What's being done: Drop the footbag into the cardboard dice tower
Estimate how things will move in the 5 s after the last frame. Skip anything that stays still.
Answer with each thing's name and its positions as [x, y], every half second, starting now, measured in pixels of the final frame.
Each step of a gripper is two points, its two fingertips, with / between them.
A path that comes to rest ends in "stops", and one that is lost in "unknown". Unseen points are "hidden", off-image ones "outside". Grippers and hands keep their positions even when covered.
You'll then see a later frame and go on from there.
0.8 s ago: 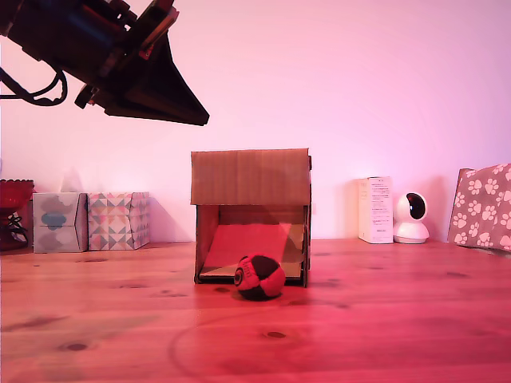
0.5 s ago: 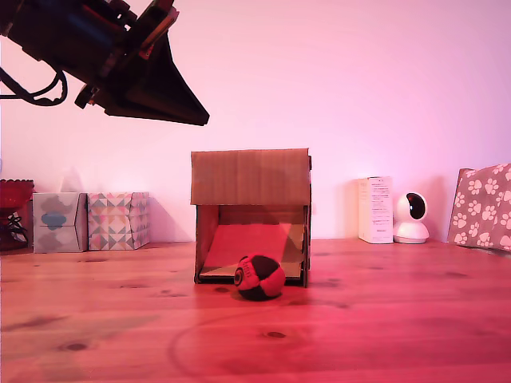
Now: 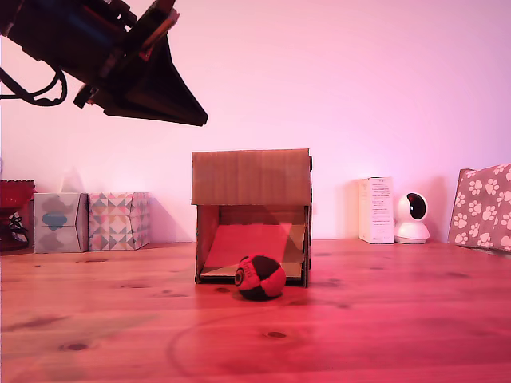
red and black footbag: [259, 278] [259, 278] [259, 278] [259, 278] [259, 274] [257, 253] [255, 232] [240, 158] [230, 80] [238, 79] [248, 128]
black robot gripper: [203, 124]/[207, 118] [208, 170]/[212, 164] [214, 215]/[217, 210] [225, 239]/[257, 237] [236, 256]/[287, 256] [245, 247]/[280, 243] [254, 237]/[273, 231] [241, 169]/[254, 160] [235, 89]/[244, 81] [243, 88]/[252, 81] [249, 121]/[262, 113]

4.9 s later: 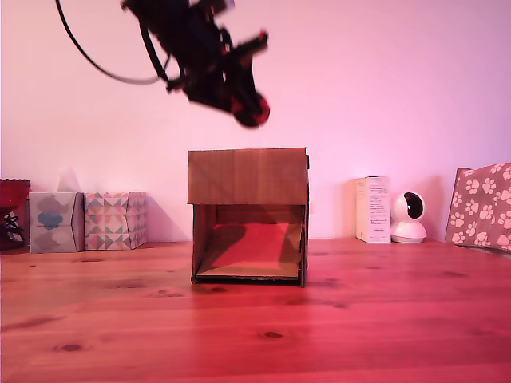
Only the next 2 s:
red and black footbag: [251, 109] [235, 203] [222, 278] stops
black robot gripper: [251, 120]/[263, 112] [244, 125]/[257, 118] [236, 125]/[248, 120] [216, 116]/[220, 112] [176, 133]/[181, 127]

